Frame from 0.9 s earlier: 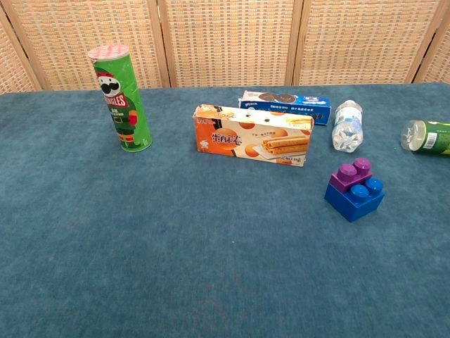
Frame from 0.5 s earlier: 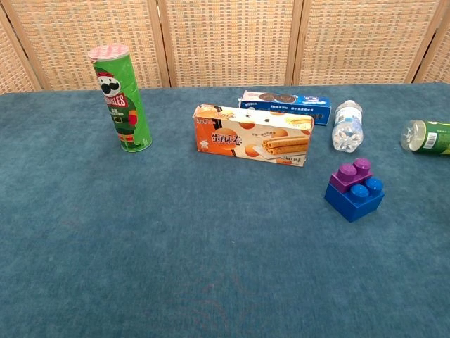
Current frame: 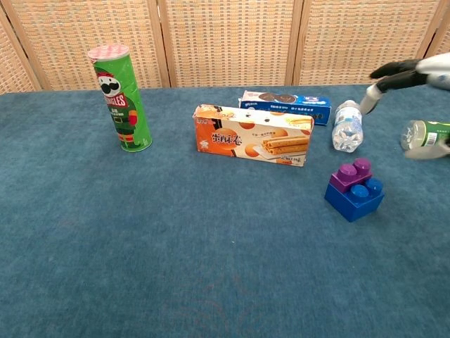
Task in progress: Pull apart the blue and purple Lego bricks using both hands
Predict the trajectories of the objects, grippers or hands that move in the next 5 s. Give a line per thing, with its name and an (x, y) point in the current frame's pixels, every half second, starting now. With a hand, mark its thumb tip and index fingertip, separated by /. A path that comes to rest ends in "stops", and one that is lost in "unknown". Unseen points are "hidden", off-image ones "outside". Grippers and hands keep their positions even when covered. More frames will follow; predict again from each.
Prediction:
blue Lego brick: (354, 197) (354, 197) (353, 196) (353, 196) (343, 187) (287, 129) (228, 94) (201, 92) (191, 96) (181, 102) (146, 110)
purple Lego brick: (351, 175) (350, 174) (350, 174) (350, 174) (345, 162) (302, 105) (253, 80) (229, 80) (219, 85) (221, 86) (247, 75)
left robot hand: outside outside outside outside outside outside (72, 116)/(105, 46) (137, 98)/(163, 48) (170, 101)/(181, 62) (173, 108)/(175, 76) (136, 112)/(144, 84)
right robot hand: (406, 154)/(362, 112) (355, 167)/(328, 150) (350, 172)/(325, 157) (358, 176)/(333, 160) (345, 162)/(327, 150) (299, 101)/(288, 89) (250, 71)/(243, 58) (226, 71)/(222, 58) (216, 75)/(211, 62) (218, 76)/(213, 63) (247, 65)/(243, 51)

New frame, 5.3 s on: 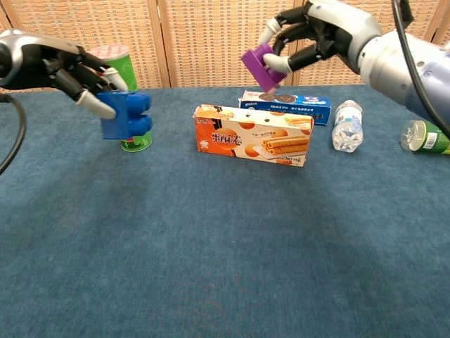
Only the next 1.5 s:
blue Lego brick: (125, 115) (82, 160) (92, 216) (109, 241)
purple Lego brick: (263, 68) (286, 143) (277, 197) (264, 215)
left robot hand: (114, 115)/(126, 89) (56, 147)/(81, 104) (35, 162)/(70, 101) outside
right robot hand: (265, 58)/(260, 44) (298, 134)/(281, 99) (352, 154)/(322, 76) (409, 128)/(380, 34)

